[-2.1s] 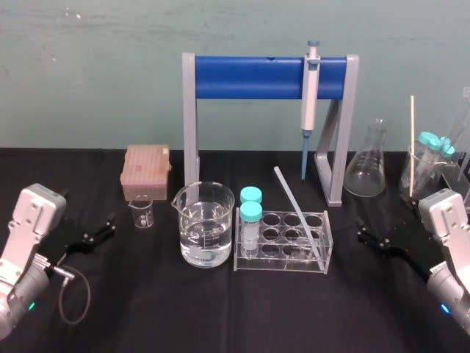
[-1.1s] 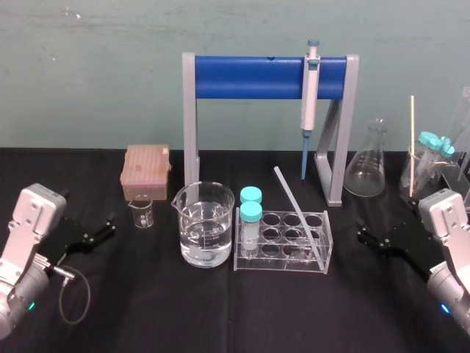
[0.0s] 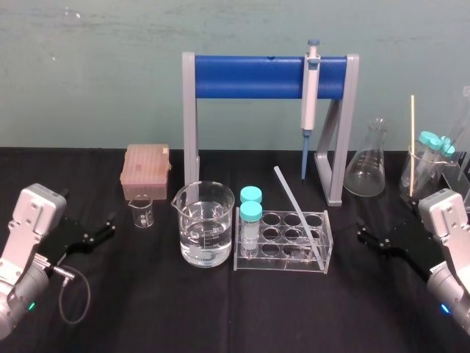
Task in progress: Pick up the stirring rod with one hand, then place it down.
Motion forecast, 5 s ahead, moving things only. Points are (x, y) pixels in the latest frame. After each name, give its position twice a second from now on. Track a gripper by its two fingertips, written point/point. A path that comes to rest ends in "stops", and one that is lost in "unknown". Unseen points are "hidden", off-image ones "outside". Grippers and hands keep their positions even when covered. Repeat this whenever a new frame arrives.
translucent white stirring rod: (300, 218) (300, 218) (300, 218) (300, 218) (300, 218) (300, 218) (300, 218) (301, 217) (308, 188) (316, 153) (322, 136)
robot's right gripper: (357, 220)/(397, 200) (357, 190)/(399, 171) (308, 176)/(344, 151) (275, 187)/(304, 163) (267, 199)/(295, 179) (267, 199)/(295, 179) (271, 195)/(289, 183) (280, 192)/(285, 188) (282, 191)/(285, 189) (300, 123)/(303, 120) (316, 111)/(319, 109)

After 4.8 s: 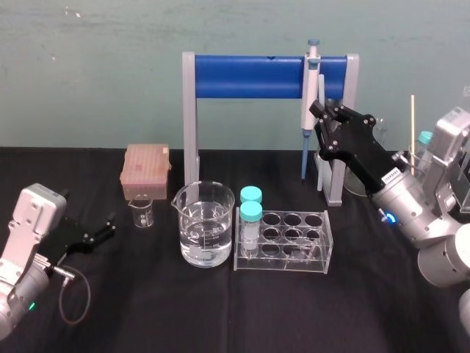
translucent white stirring rod: (321, 132) (322, 141) (324, 150) (325, 153) (325, 153) (325, 153) (325, 153) (325, 153) (324, 153) (322, 155) (320, 163)
robot's right gripper: (313, 105)/(317, 103) (317, 124)/(320, 123) (317, 126)/(321, 124) (317, 125)/(321, 123) (317, 125)/(321, 123) (317, 126)/(321, 124) (317, 126)/(321, 124) (317, 126)/(321, 124) (317, 126)/(321, 124) (317, 126)/(321, 124) (311, 137)/(314, 135)

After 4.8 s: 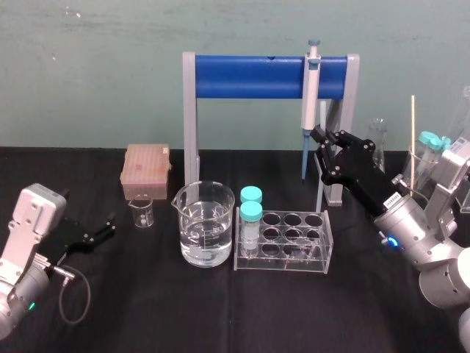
translucent white stirring rod: (321, 157) (319, 173) (314, 180) (310, 191) (306, 202) (304, 208) (303, 215) stops
robot's right gripper: (314, 130)/(317, 128) (309, 146)/(312, 144) (304, 153)/(307, 151) (297, 165)/(300, 163) (289, 176)/(292, 174) (287, 179)/(290, 177) (283, 180)/(292, 173) (275, 184)/(297, 168) (303, 133)/(337, 115) (350, 168)/(386, 162) (342, 195)/(376, 189)

